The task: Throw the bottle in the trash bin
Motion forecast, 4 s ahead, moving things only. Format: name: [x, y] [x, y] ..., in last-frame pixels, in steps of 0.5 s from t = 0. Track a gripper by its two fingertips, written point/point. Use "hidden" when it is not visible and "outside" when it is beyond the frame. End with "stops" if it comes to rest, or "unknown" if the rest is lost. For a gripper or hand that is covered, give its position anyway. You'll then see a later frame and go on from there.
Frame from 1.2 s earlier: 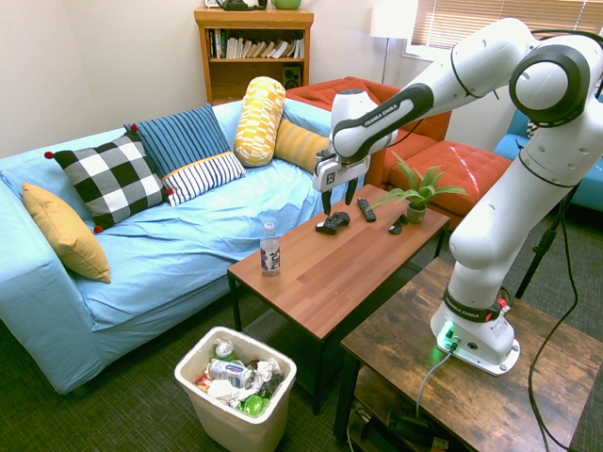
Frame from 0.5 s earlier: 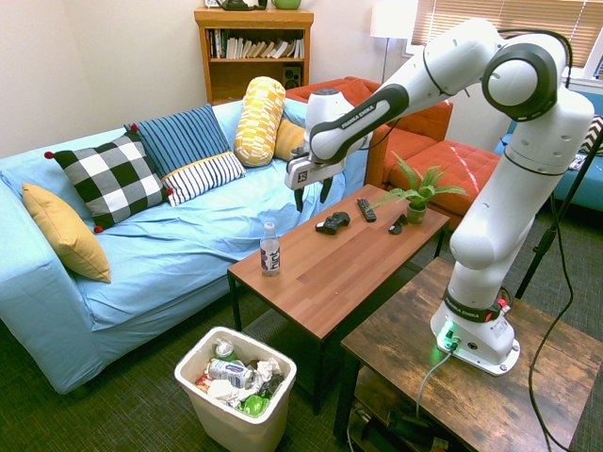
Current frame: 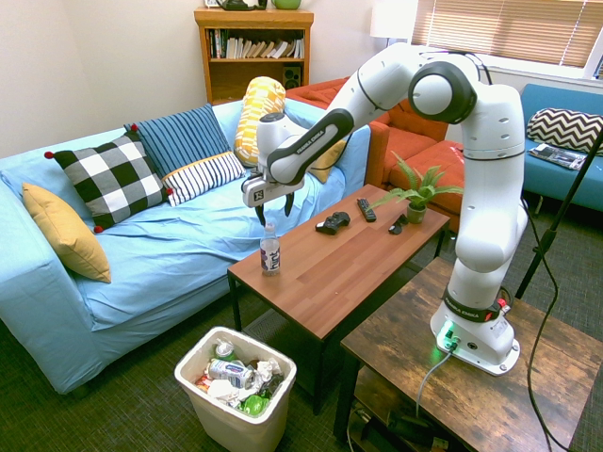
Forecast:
clear plastic bottle with purple label: [270, 251] [270, 251] [270, 251] [271, 251] [265, 245] [246, 257] [235, 302] [237, 316] [231, 323]
robot gripper: [264, 226]/[287, 216] [258, 236]/[281, 225] [261, 237]/[279, 229] [264, 237]/[278, 232] [259, 232]/[270, 227] [239, 245]/[251, 239] [227, 294]/[239, 285] [233, 303]/[246, 291] [235, 300]/[251, 286]

